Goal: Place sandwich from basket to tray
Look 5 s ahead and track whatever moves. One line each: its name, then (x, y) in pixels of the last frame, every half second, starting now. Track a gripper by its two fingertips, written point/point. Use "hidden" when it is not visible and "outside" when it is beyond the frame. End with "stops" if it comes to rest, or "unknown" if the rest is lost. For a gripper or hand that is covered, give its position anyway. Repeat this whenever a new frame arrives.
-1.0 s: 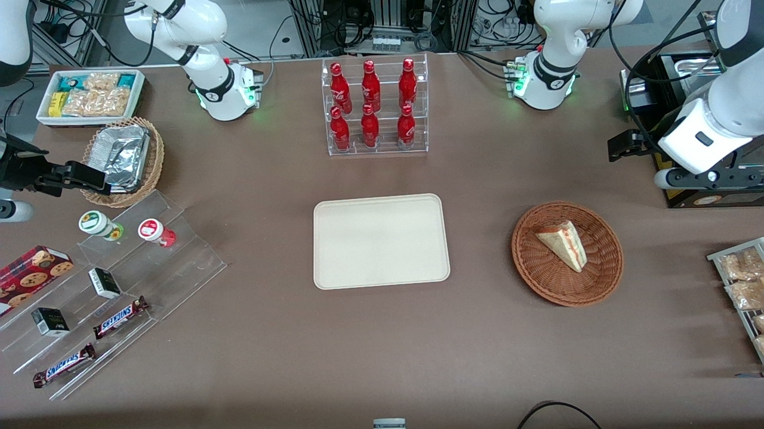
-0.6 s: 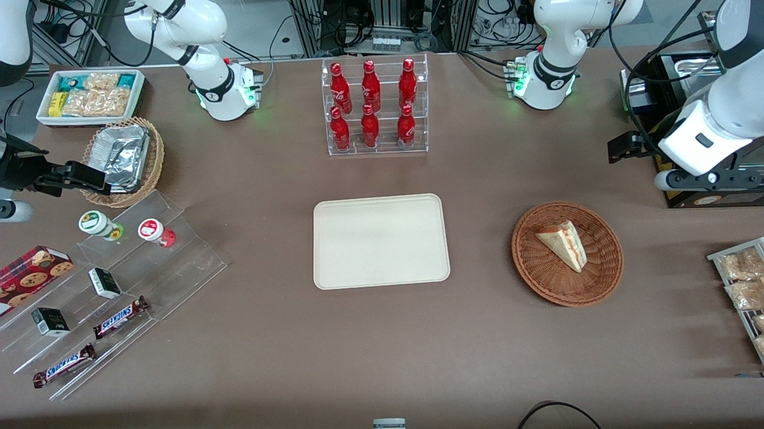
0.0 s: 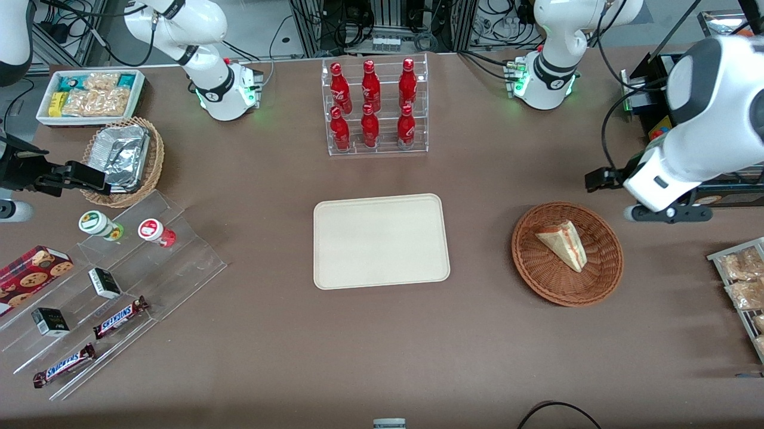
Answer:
wrapped triangular sandwich: (563, 244) (563, 244) (563, 244) (563, 244) (563, 244) (563, 244) (563, 244) (562, 244) (546, 238) (496, 236) (433, 232)
gripper: (591, 188)/(634, 187) (572, 207)/(610, 207) (571, 219)/(606, 218) (571, 230)/(600, 215) (558, 243)/(580, 221) (557, 244)/(578, 222) (552, 245)/(572, 223) (559, 234)/(567, 227) (543, 222)/(547, 219) (488, 212)/(494, 210) (427, 210)/(433, 209)

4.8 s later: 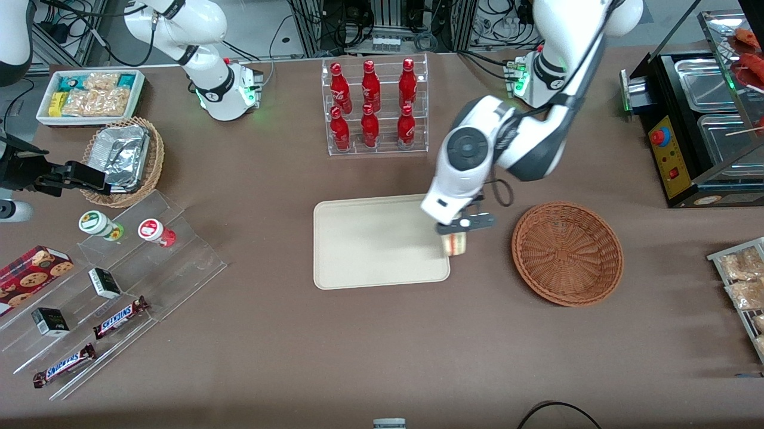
wrapped triangular sandwich: (451, 232) (409, 231) (386, 234) (378, 237) stops
gripper: (450, 210)/(455, 209) (404, 209)/(409, 208) (383, 215)/(388, 214) (375, 221)/(380, 220) (374, 224)/(379, 223) (373, 227)/(377, 226) (360, 227)/(385, 222) (367, 209)/(404, 204) (424, 215)/(465, 216) (504, 204)/(546, 212) (568, 185)/(612, 192)

